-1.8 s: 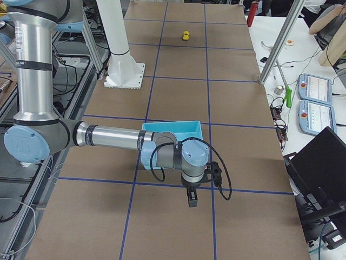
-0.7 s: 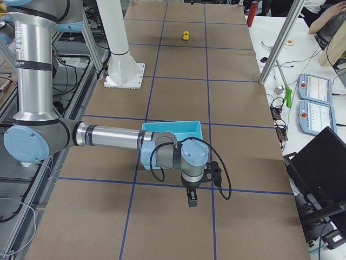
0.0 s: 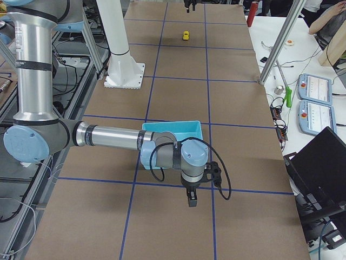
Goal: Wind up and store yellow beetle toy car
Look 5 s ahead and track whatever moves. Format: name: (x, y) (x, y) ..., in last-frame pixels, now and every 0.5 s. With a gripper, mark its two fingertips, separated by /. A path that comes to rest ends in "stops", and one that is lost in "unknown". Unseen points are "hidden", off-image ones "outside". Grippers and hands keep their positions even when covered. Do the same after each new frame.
robot's left gripper: (194, 12)/(188, 13) (195, 11)/(188, 13) (194, 9)/(186, 11) (193, 10)/(183, 10) (192, 15)/(182, 14) (192, 17)/(182, 16) (191, 22)/(181, 21) (184, 27)/(175, 27) (179, 31)/(170, 30) (183, 29)/(173, 28) (187, 31)/(178, 31)

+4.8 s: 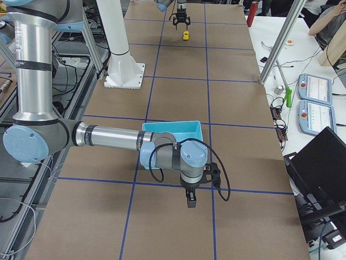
yellow beetle toy car: (186, 36) (186, 36) (186, 36) (186, 36) (186, 36) (186, 35) (187, 35) (189, 34) (192, 35) (192, 42) (191, 47)
robot's left gripper: (186, 30)/(176, 30) (189, 33)/(179, 32) (190, 33)/(181, 32) (190, 34)/(181, 33) (190, 35)/(181, 34) (188, 36)/(183, 35) (190, 34)/(185, 33) (192, 34)/(187, 34) (195, 37)/(190, 37) (194, 44)/(189, 44) (193, 49)/(188, 49)

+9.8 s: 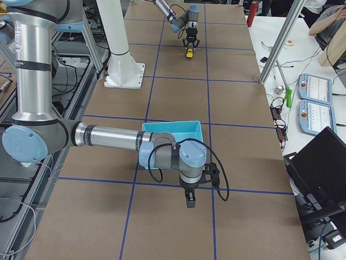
yellow beetle toy car: (190, 53) (190, 51) (189, 50) (189, 56) (189, 66) (188, 75) (188, 88) (188, 102) (189, 117) (189, 120) (189, 120)
robot's left gripper: (191, 53)/(186, 53) (191, 52)/(186, 52) (191, 50)/(186, 50) (191, 47)/(186, 47) (192, 45)/(184, 44) (194, 42)/(184, 41) (198, 35)/(189, 35) (203, 18)/(194, 20) (201, 4)/(196, 8) outside/(196, 2) outside/(199, 1)

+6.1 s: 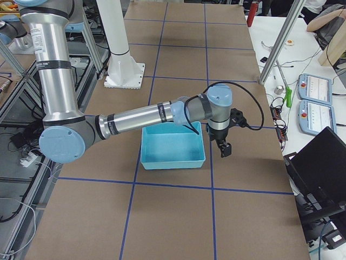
yellow beetle toy car: hidden hidden (189, 120) (189, 120) (189, 120) (189, 120) (189, 120) (189, 120) (193, 120) (197, 119) (201, 118)
robot's right gripper: (212, 142)/(223, 157) (214, 120)/(227, 130) (197, 99)/(209, 108) (185, 105)/(199, 109) (179, 117)/(193, 118) (179, 122)/(194, 123) (182, 124)/(197, 124) (181, 125)/(195, 124) (182, 125)/(193, 125) (189, 127)/(196, 126) (197, 121)/(204, 120)

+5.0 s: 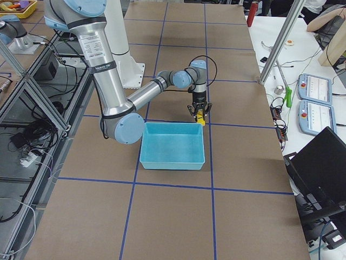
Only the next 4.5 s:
yellow beetle toy car: (201, 118) (207, 113) (200, 122) (191, 132) (184, 135) (181, 136) (179, 141) stops
robot's right gripper: (196, 122)/(203, 121) (204, 116)/(211, 115) (198, 123)/(206, 122) (185, 136)/(193, 136) (180, 138)/(188, 138) (175, 135)/(186, 135) (176, 134)/(192, 134) (188, 138)/(205, 143) (192, 146)/(201, 161) (189, 163)/(190, 182)

